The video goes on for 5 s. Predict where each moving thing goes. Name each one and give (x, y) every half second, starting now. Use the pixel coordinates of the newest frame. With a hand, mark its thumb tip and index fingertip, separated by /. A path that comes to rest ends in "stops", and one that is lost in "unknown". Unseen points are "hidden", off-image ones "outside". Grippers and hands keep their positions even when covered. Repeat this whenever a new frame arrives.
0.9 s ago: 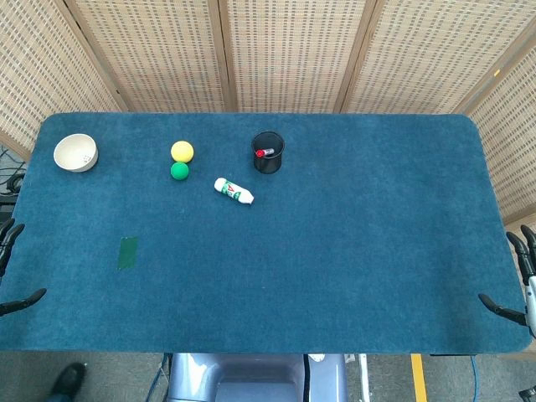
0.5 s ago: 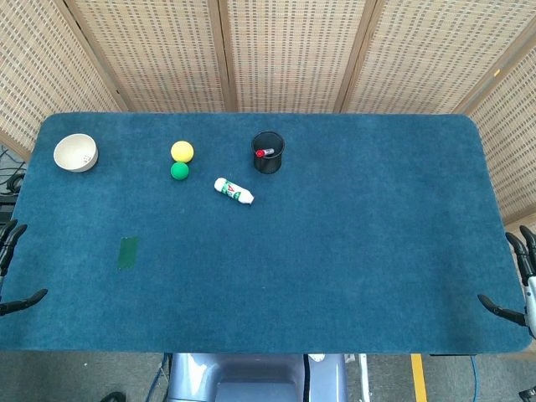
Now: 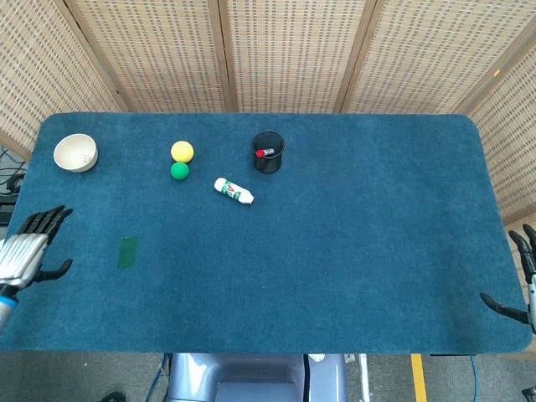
left robot hand: (71, 260)/(72, 210) (104, 235)/(111, 220) (117, 239)/(125, 226) (124, 239)/(132, 229) (129, 241)/(136, 232) (128, 245)/(136, 235) (127, 251)/(134, 240) (125, 245)/(132, 234) (127, 243)/(133, 228) (133, 245)/(136, 228) (134, 241)/(136, 232)

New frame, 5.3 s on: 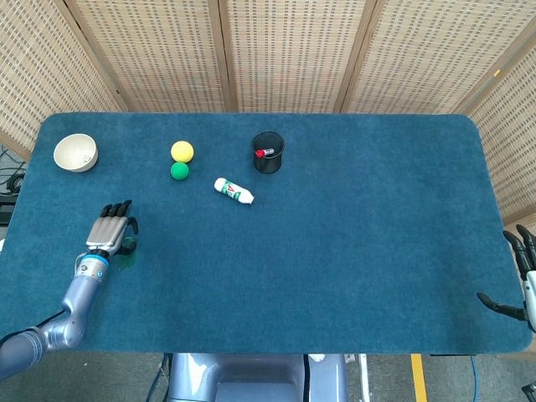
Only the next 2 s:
green tape strip: (127, 253) (127, 253) (127, 253) (125, 259) (110, 263)
left robot hand: (135, 242)/(137, 234) (134, 241)/(134, 239) (133, 240)/(133, 237) (129, 251)/(129, 249) (104, 258)/(106, 255)

